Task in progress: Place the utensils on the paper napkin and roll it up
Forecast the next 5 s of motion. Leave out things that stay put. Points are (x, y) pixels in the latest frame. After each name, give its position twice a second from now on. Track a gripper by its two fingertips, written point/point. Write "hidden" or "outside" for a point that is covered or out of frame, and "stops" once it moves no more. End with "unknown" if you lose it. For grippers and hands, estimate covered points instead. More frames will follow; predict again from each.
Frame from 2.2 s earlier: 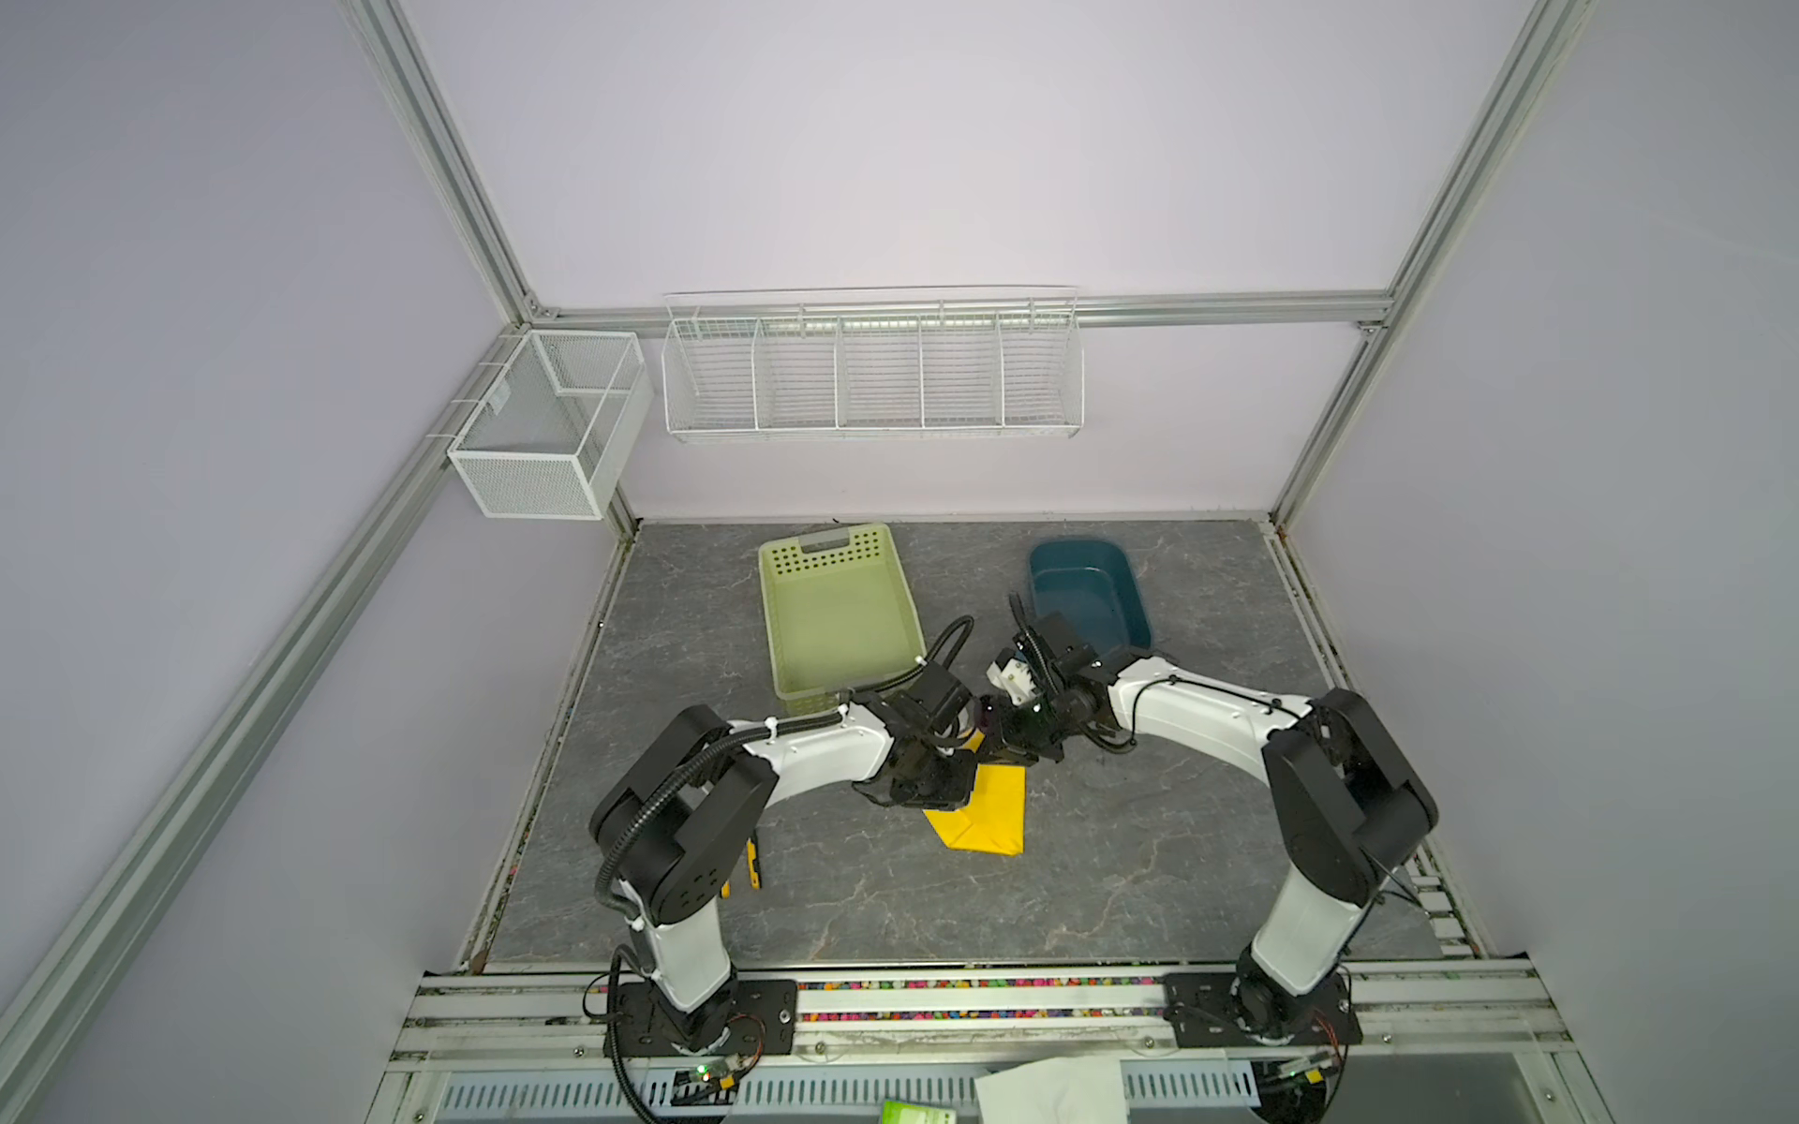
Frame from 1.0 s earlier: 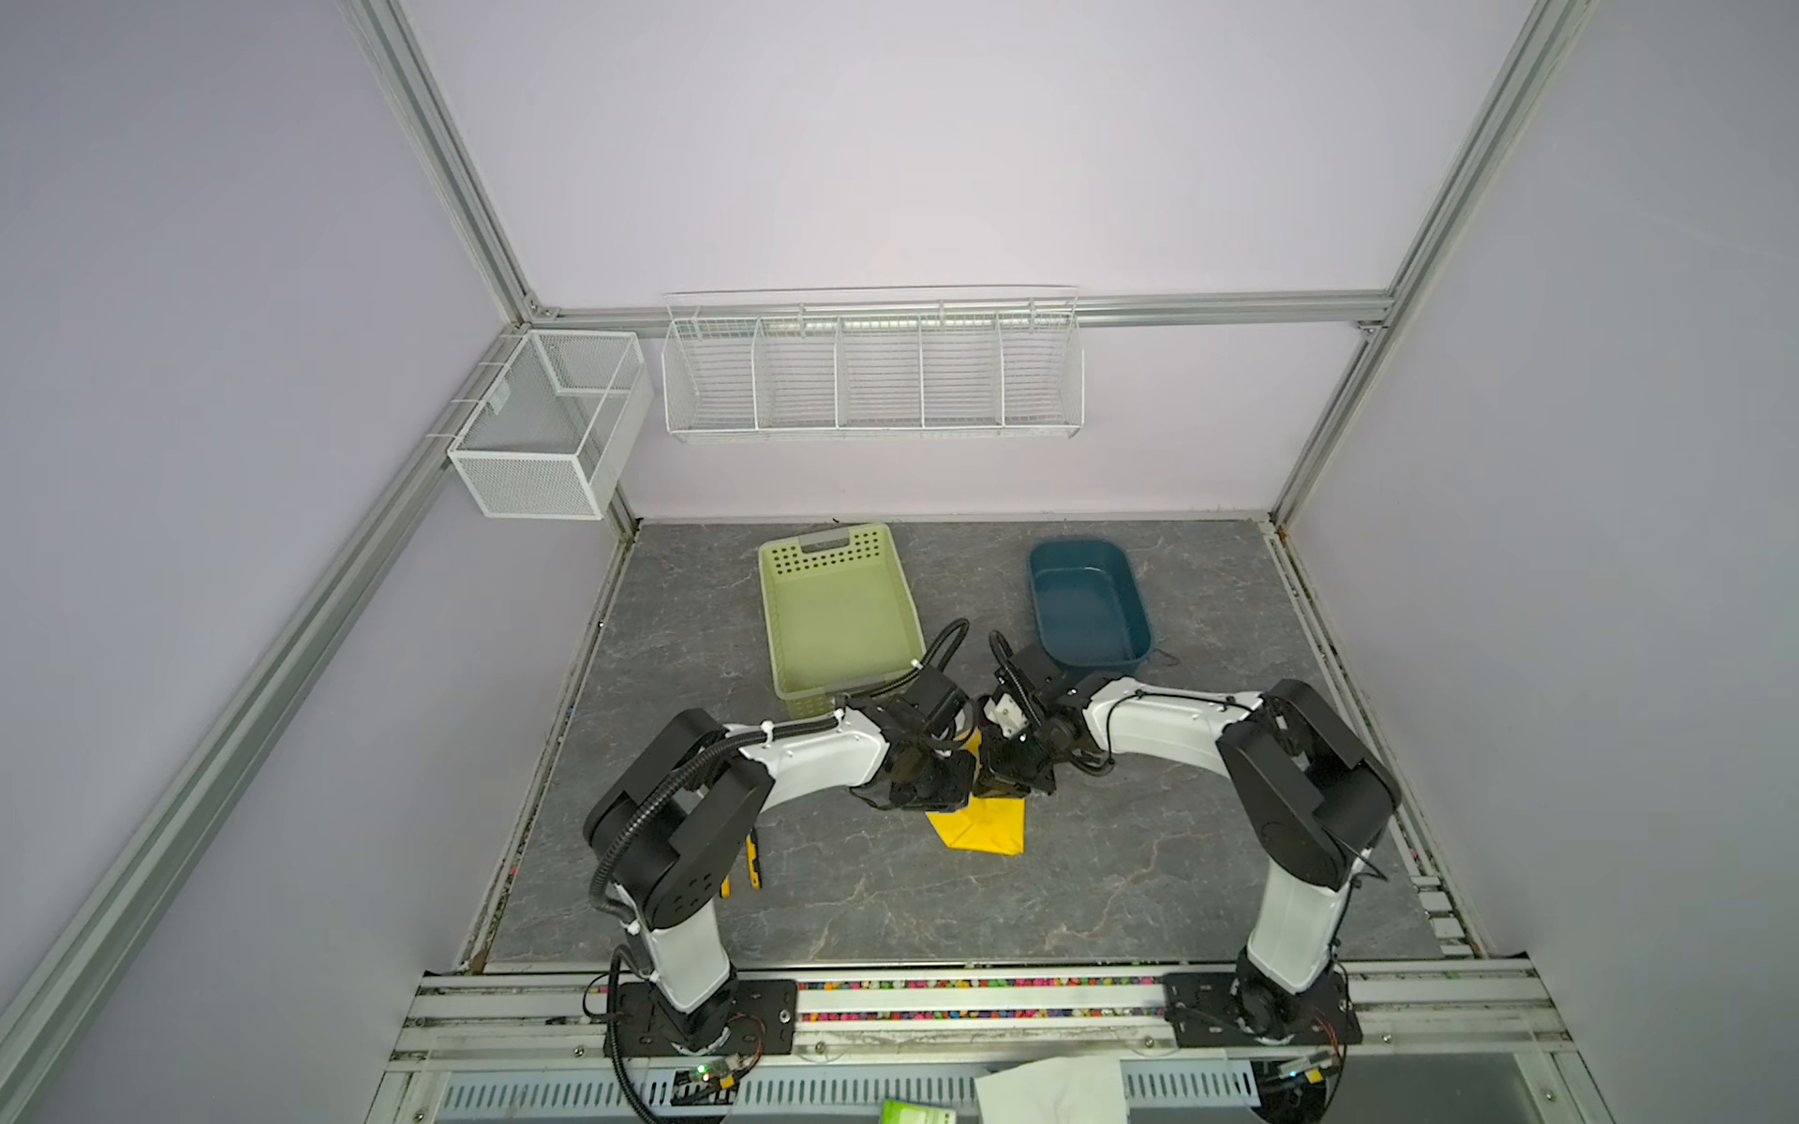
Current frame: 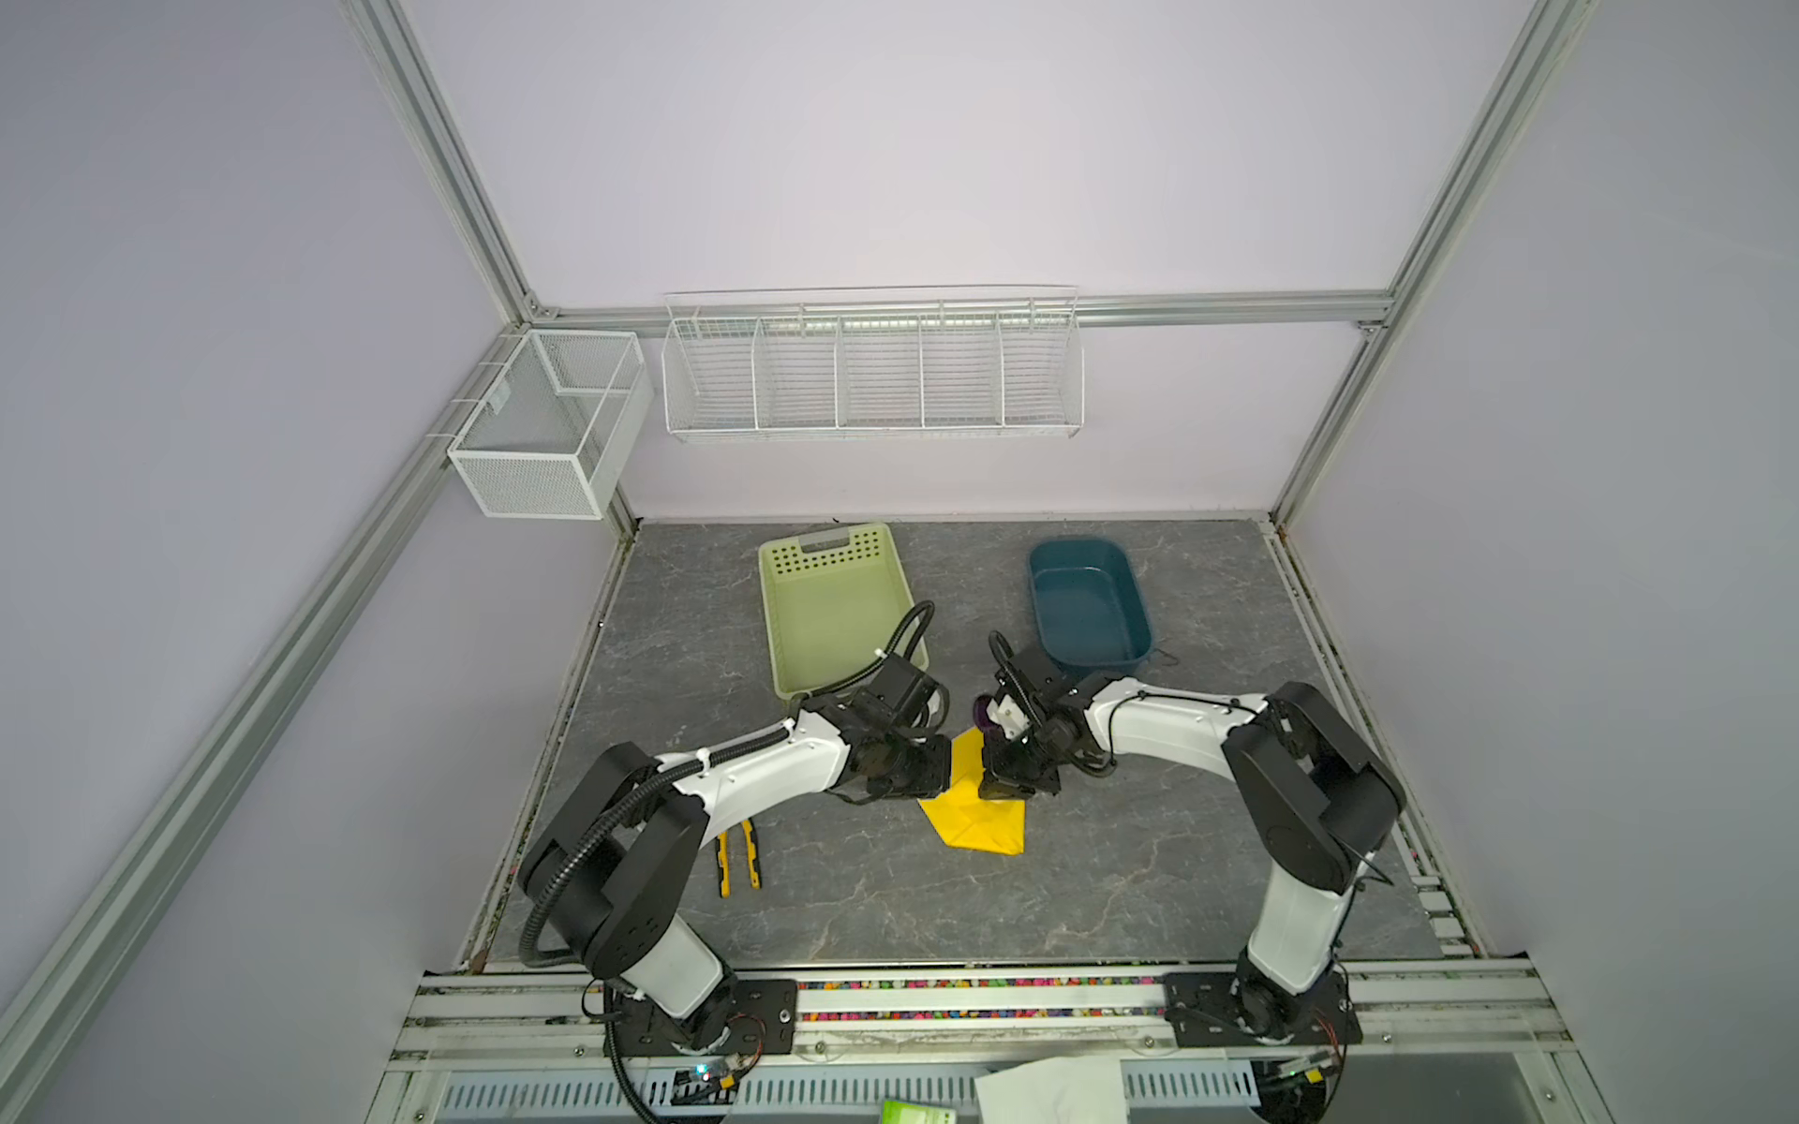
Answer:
left gripper: (936, 795)/(947, 776) (927, 792)/(936, 776) (919, 788)/(928, 775) (918, 781)/(928, 771) (924, 769)/(933, 760) (936, 762)/(944, 753) (958, 755)/(963, 747) (970, 756)/(975, 748) stops

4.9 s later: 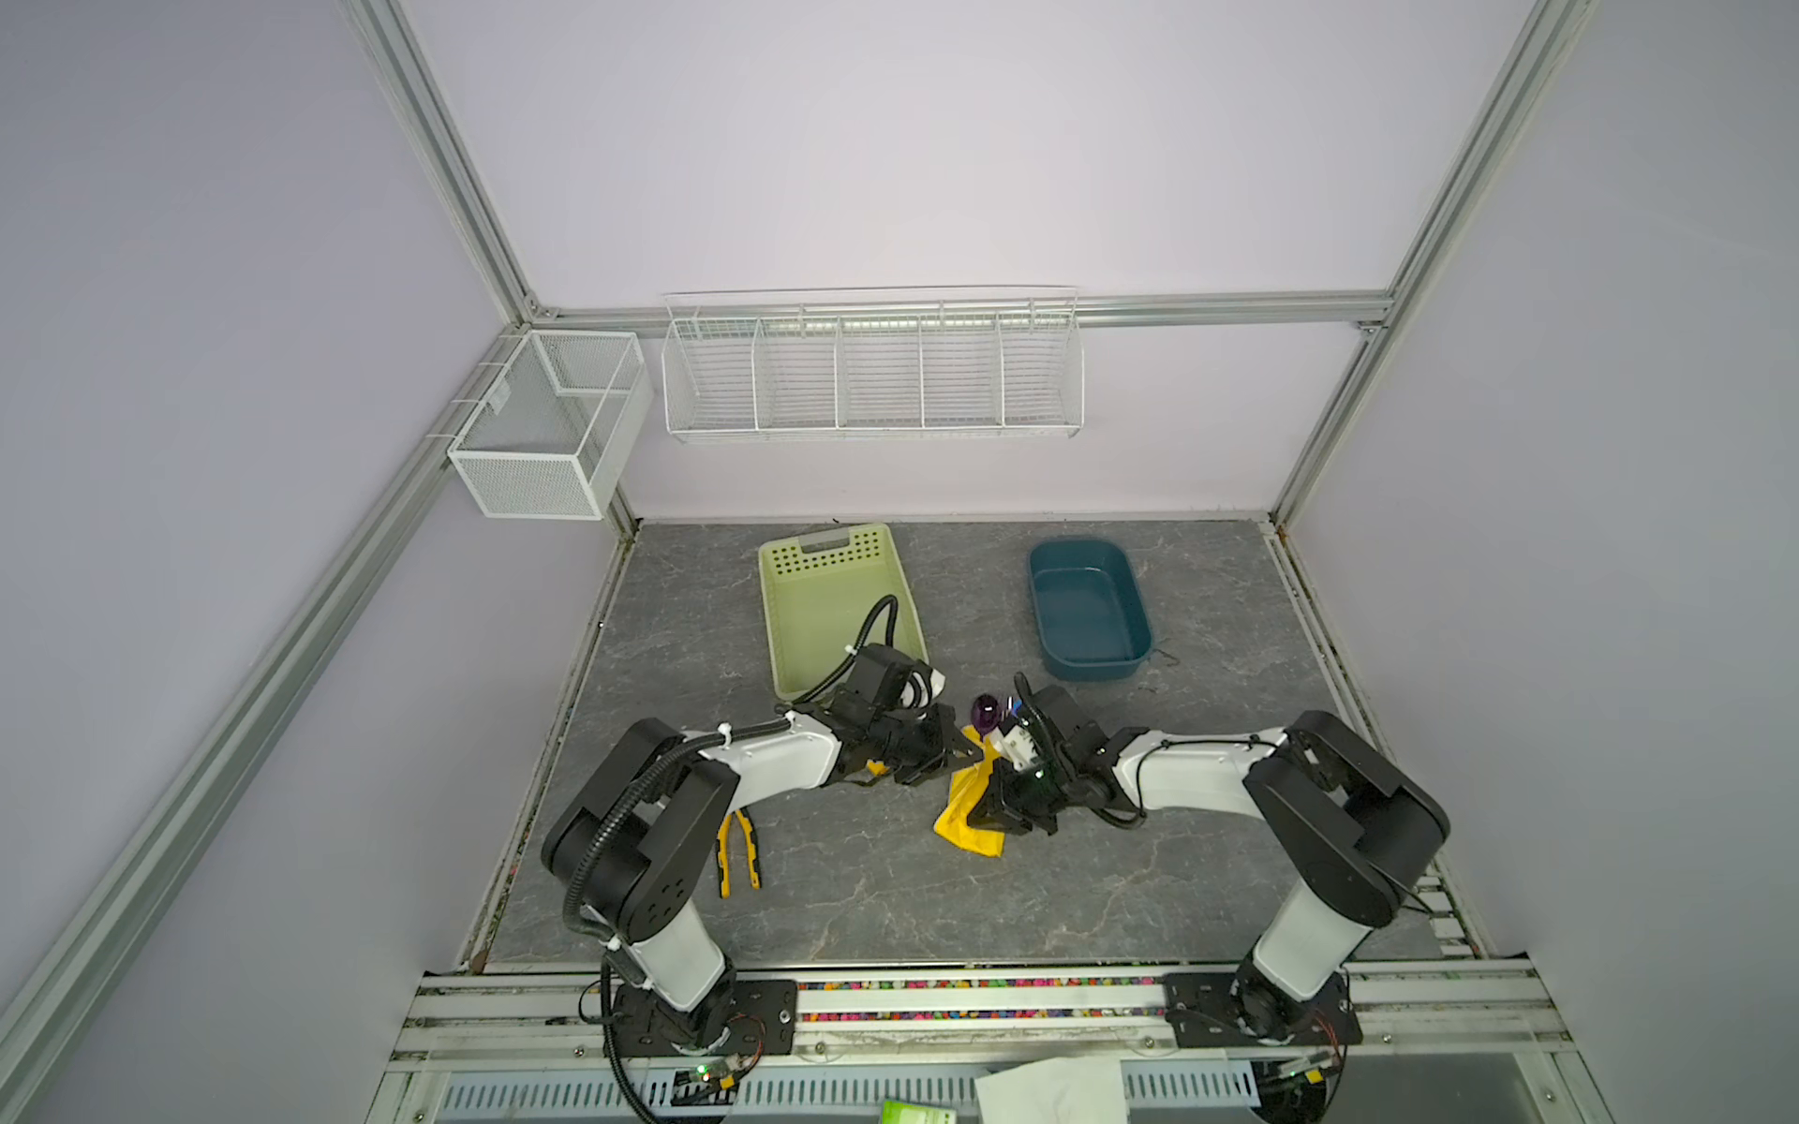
left gripper: (978, 759)/(984, 750) (990, 761)/(996, 752) (1006, 756)/(1012, 747) stops
right gripper: (967, 818)/(978, 826) (972, 820)/(983, 828) (998, 831)/(1007, 840) (1006, 836)/(1015, 845) (992, 830)/(1001, 839) (986, 831)/(995, 839) (982, 831)/(990, 839) (975, 823)/(984, 832) (966, 822)/(975, 832) (956, 821)/(967, 832) (979, 830)/(988, 839)

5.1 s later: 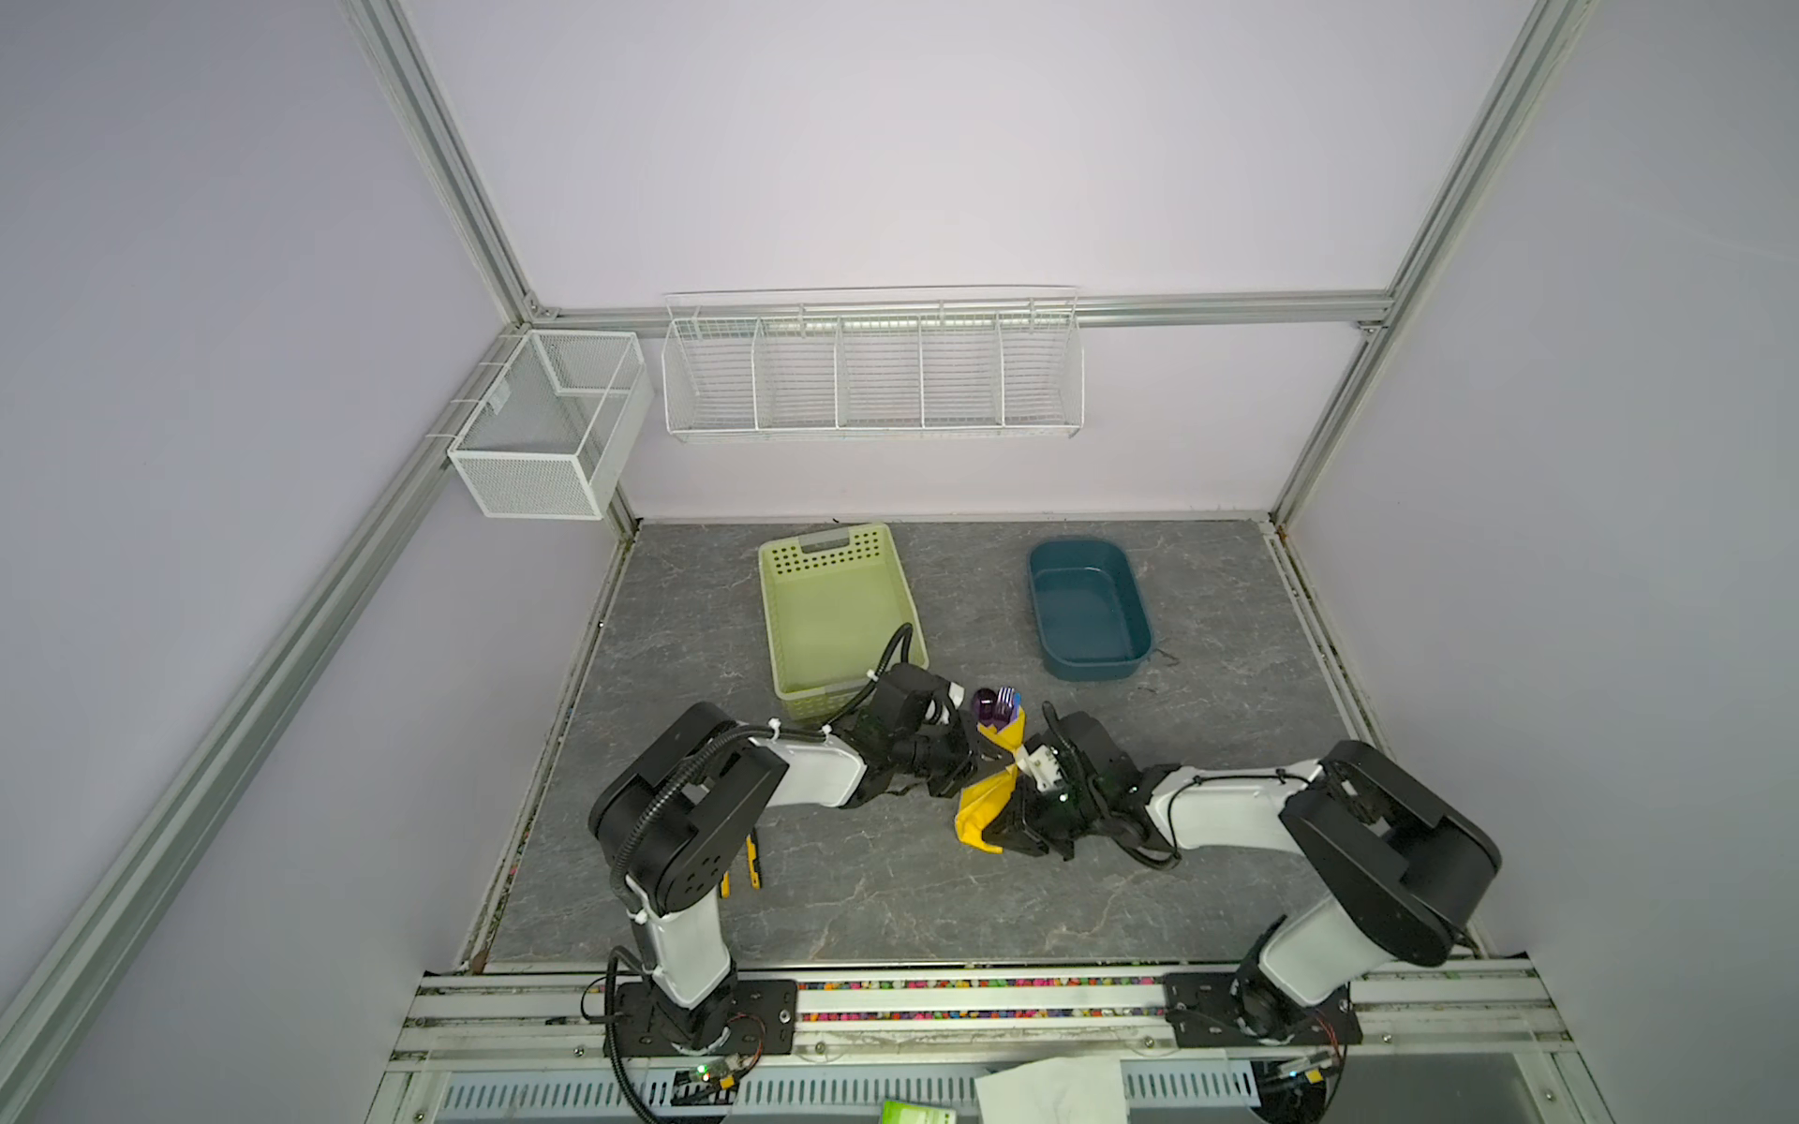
left gripper: (1009, 764)/(1015, 756) (1026, 762)/(1032, 753) (1026, 759)/(1032, 750) (1023, 759)/(1029, 750) (1020, 735)/(1028, 724) (1011, 715)/(1026, 706) (1002, 742)/(1021, 739) (992, 750)/(1009, 747) (992, 750)/(1009, 747) (998, 733)/(1018, 731) (1009, 787)/(1023, 782)
right gripper: (984, 832)/(992, 840) (1015, 837)/(1023, 849) (1001, 823)/(1029, 840) (1003, 826)/(1021, 840) (1012, 837)/(1025, 847) (1018, 840)/(1029, 849) (1022, 839)/(1033, 848) (1032, 835)/(1043, 846) stops

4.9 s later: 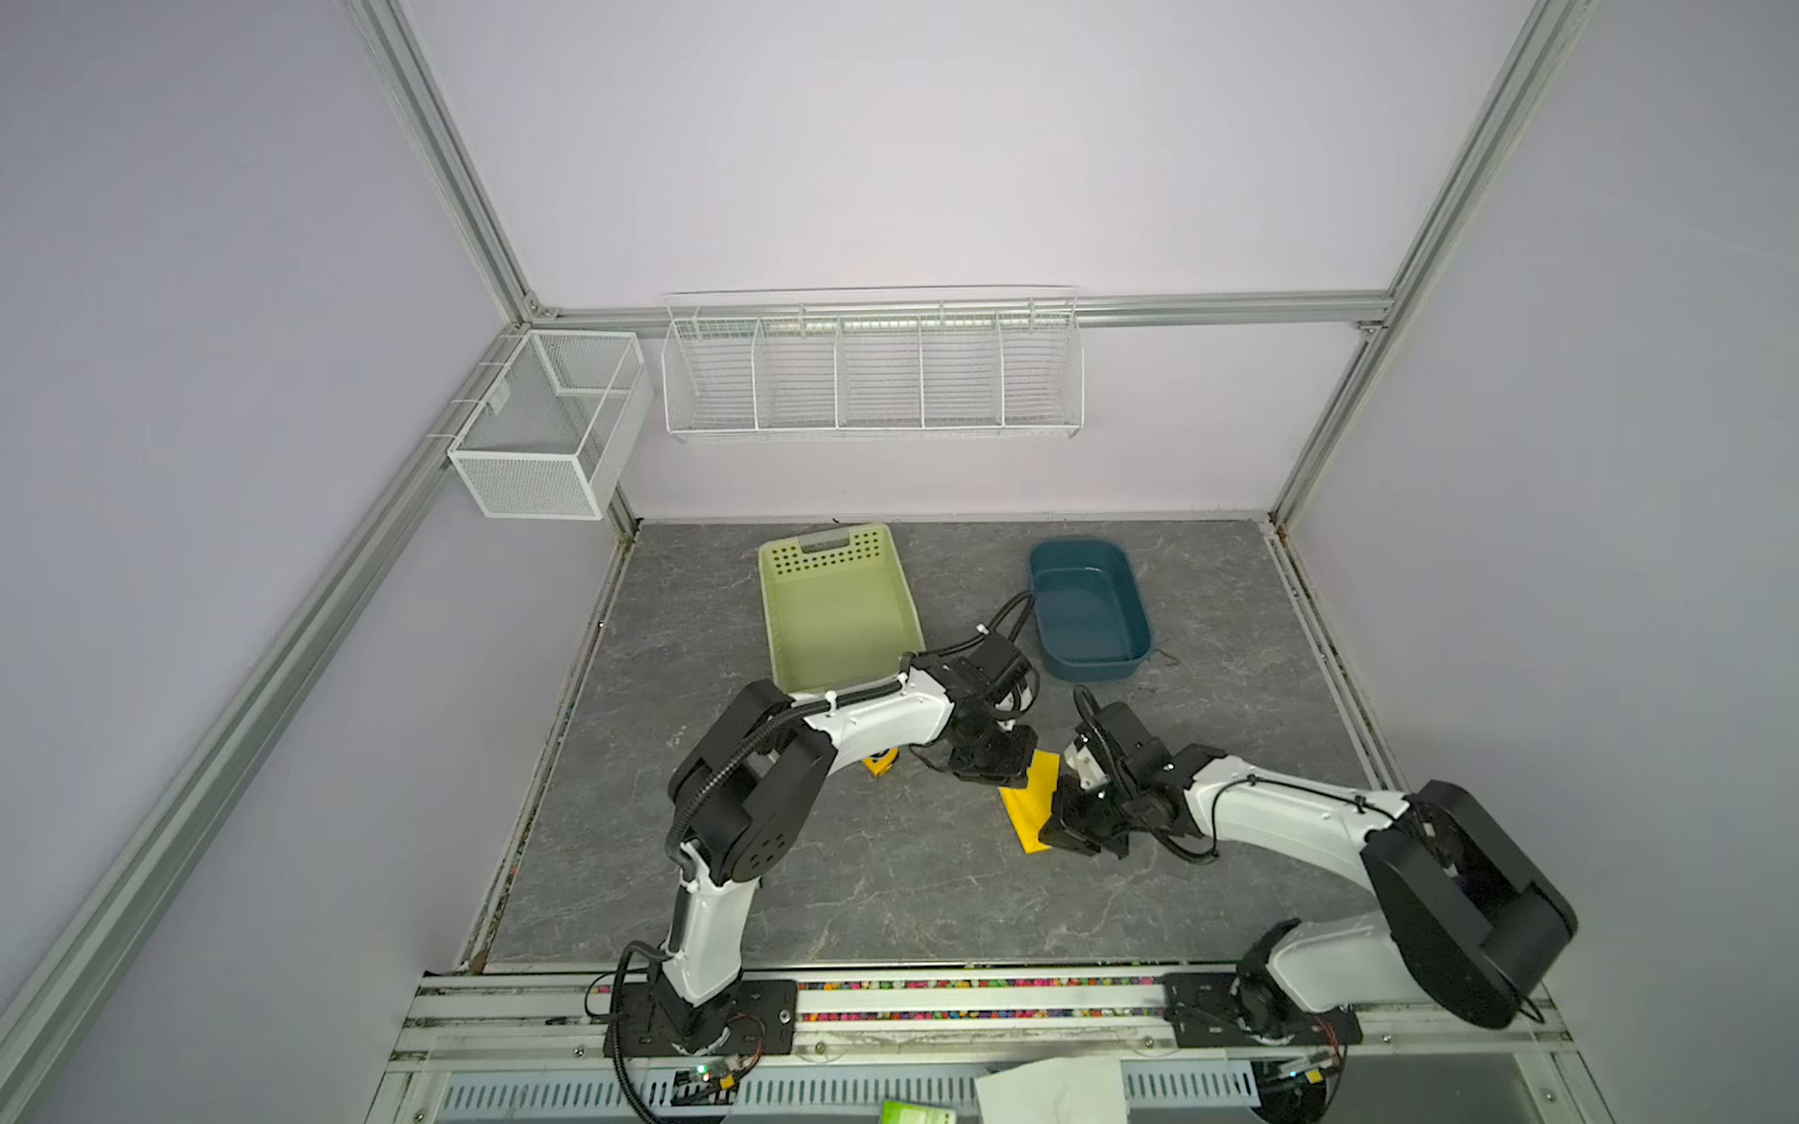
left gripper: (1009, 787)/(1023, 781) (1009, 790)/(1023, 784) (1009, 790)/(1023, 784) (1008, 774)/(1023, 770) (995, 738)/(1016, 733) (997, 738)/(1017, 735) (999, 741)/(1018, 737) (1000, 743)/(1020, 738) (1006, 739)/(1026, 733) (1013, 747)/(1032, 742) (1012, 766)/(1029, 760)
right gripper: (1040, 835)/(1051, 846) (1048, 804)/(1065, 818) (1047, 786)/(1061, 797) (1046, 773)/(1057, 781) (1046, 773)/(1057, 781) (1050, 771)/(1061, 781) (1053, 768)/(1065, 779) (1056, 766)/(1069, 777) stops

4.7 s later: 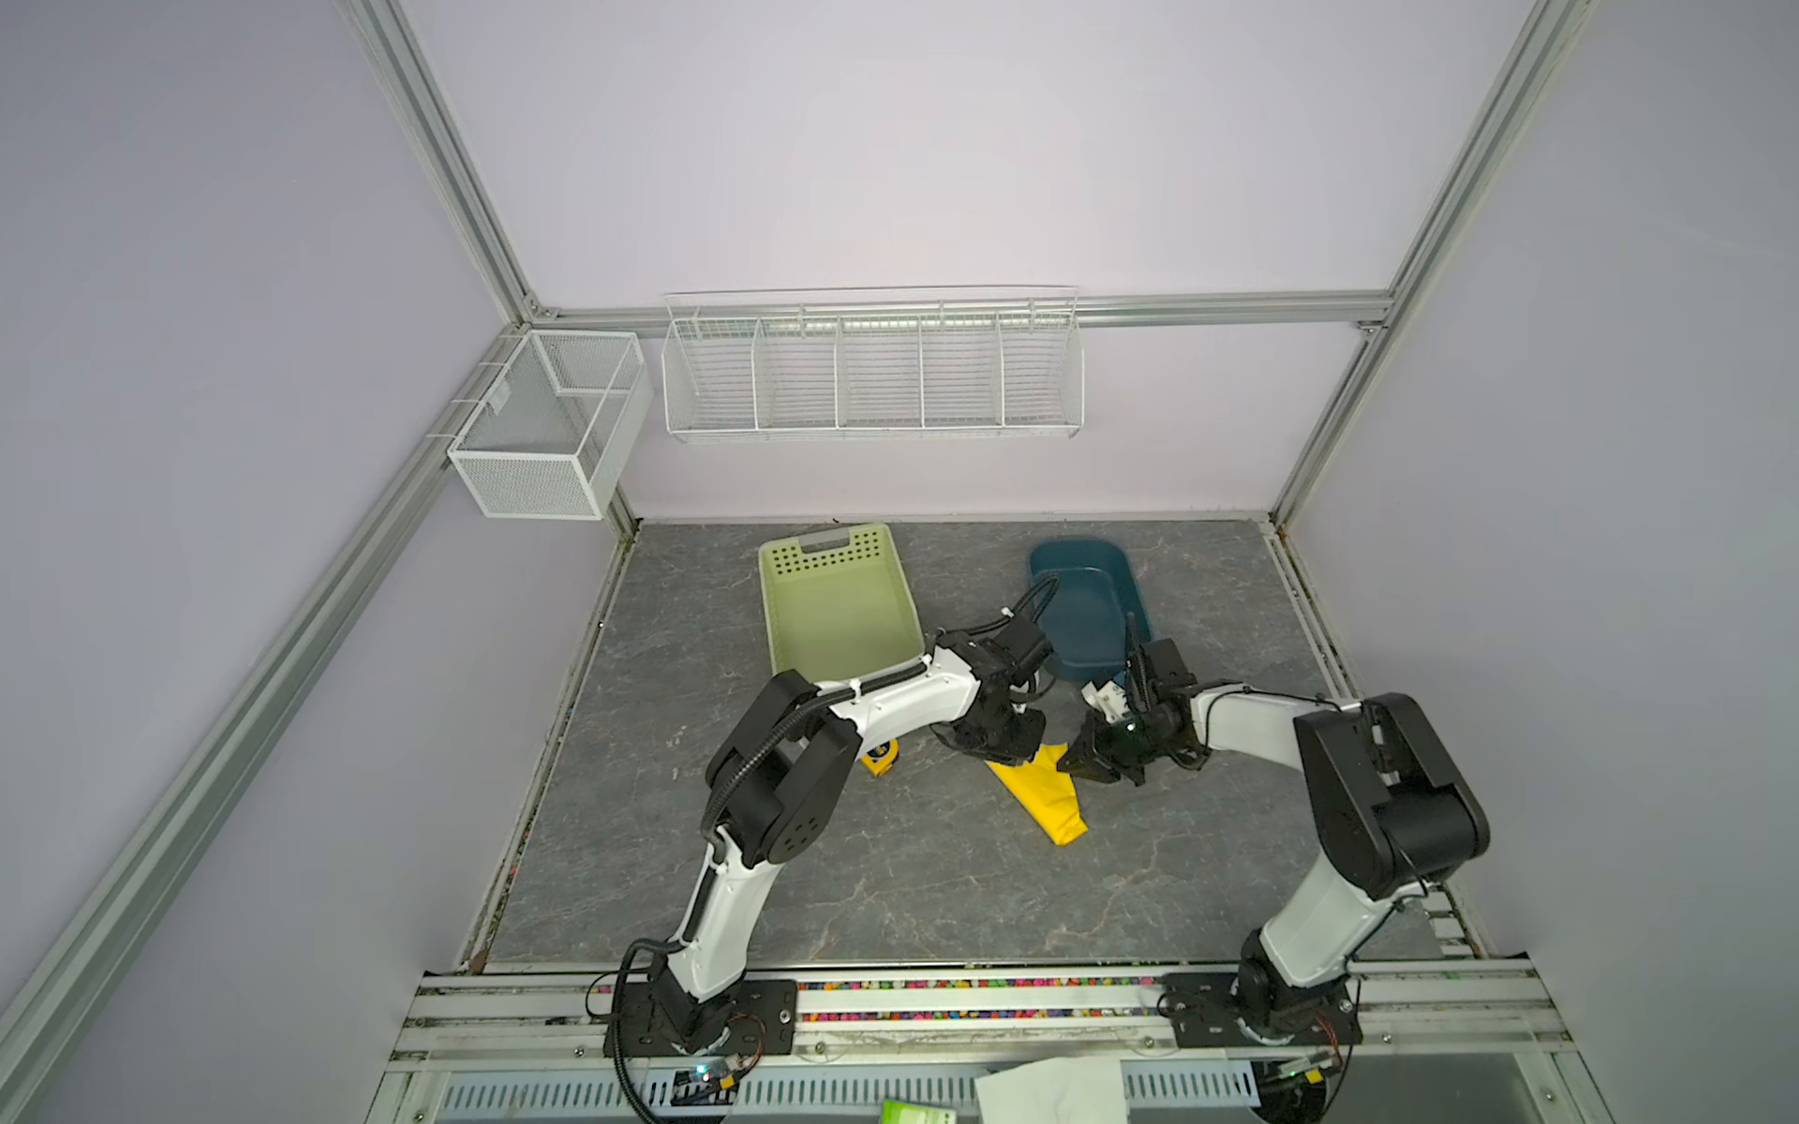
left gripper: (1012, 764)/(1029, 759) (1012, 767)/(1029, 761) (1012, 767)/(1029, 762) (1012, 767)/(1029, 762) (1012, 769)/(1029, 763) (1009, 773)/(1025, 768) (1003, 794)/(1018, 787) (1002, 806)/(1016, 798) (1003, 806)/(1018, 798) (998, 797)/(1011, 788) (988, 782)/(1000, 770)
right gripper: (1057, 764)/(1071, 776) (1066, 755)/(1080, 766) (1059, 798)/(1073, 809) (1061, 818)/(1073, 827) (1039, 844)/(1051, 852) (1023, 854)/(1034, 862) (1019, 848)/(1030, 858) (1026, 815)/(1041, 827) stops

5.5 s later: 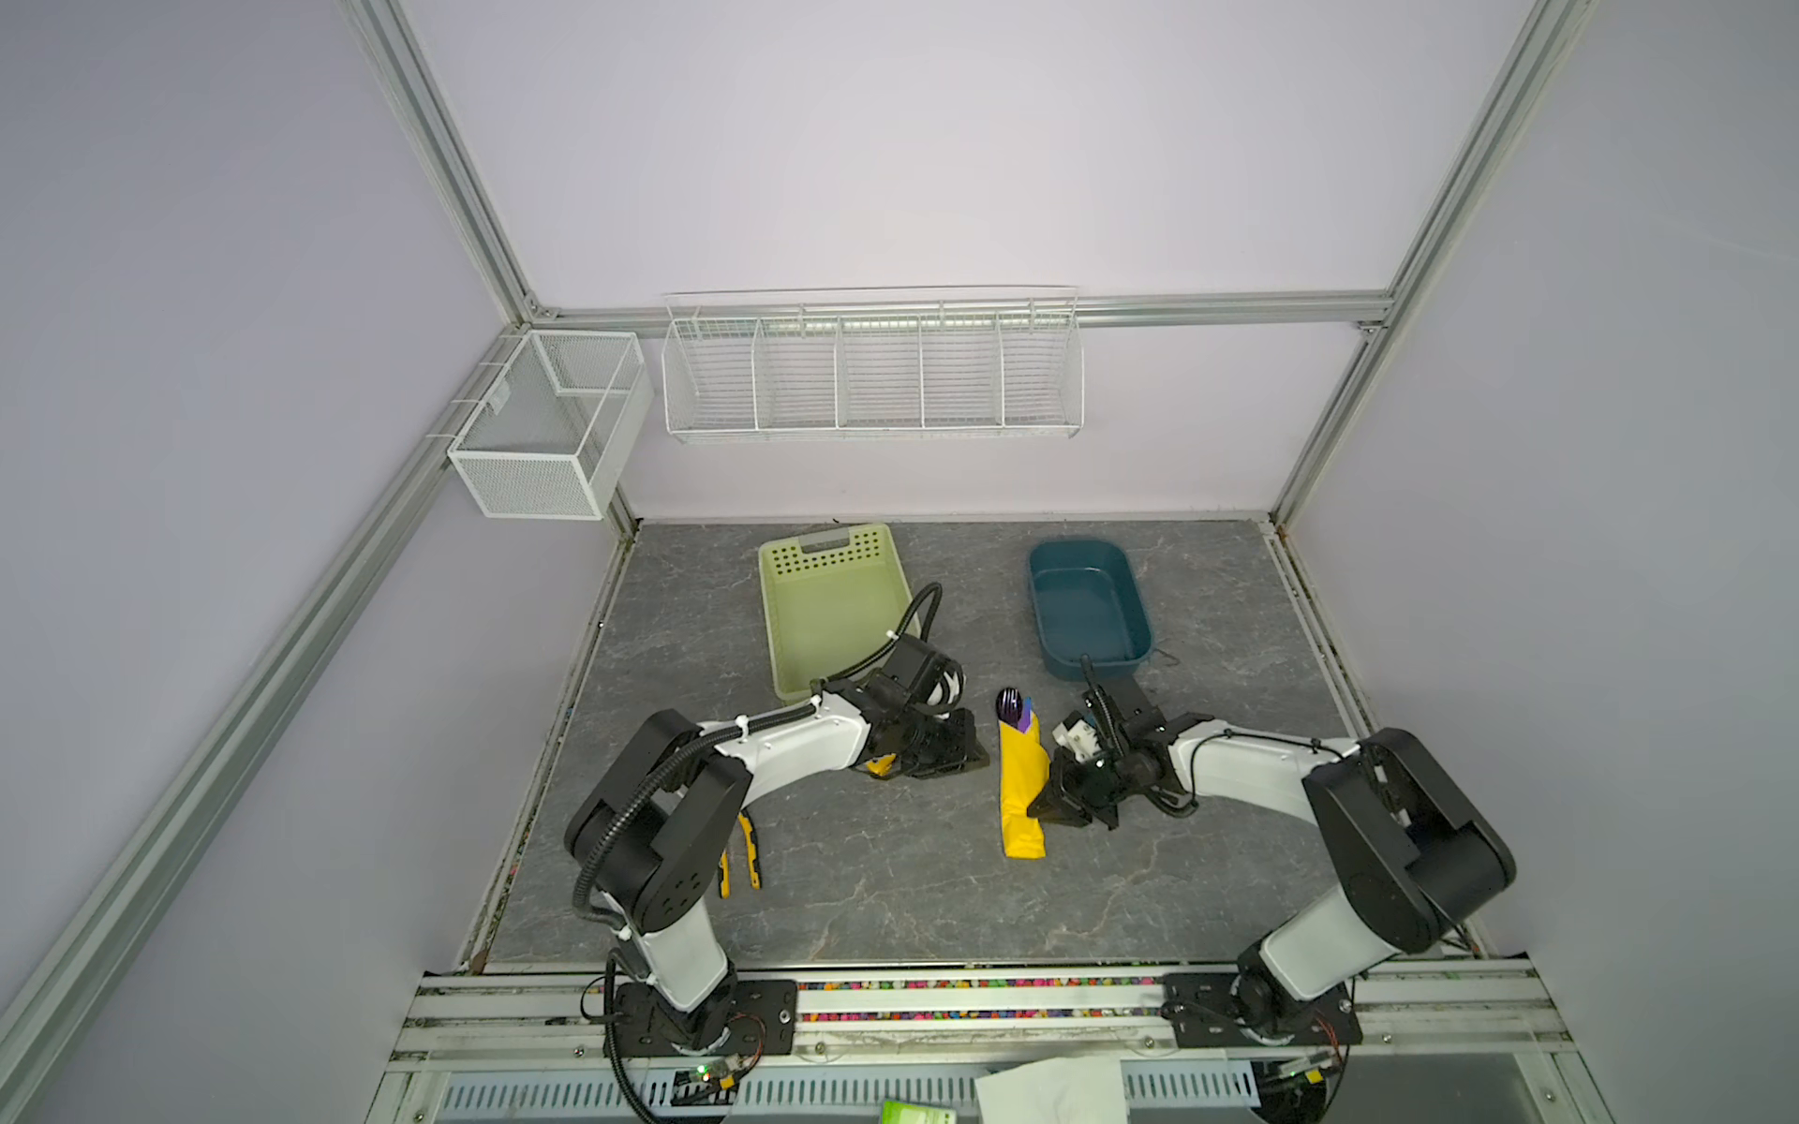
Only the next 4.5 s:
left gripper: (978, 767)/(989, 753) (990, 779)/(1005, 753) (992, 785)/(1018, 749) stops

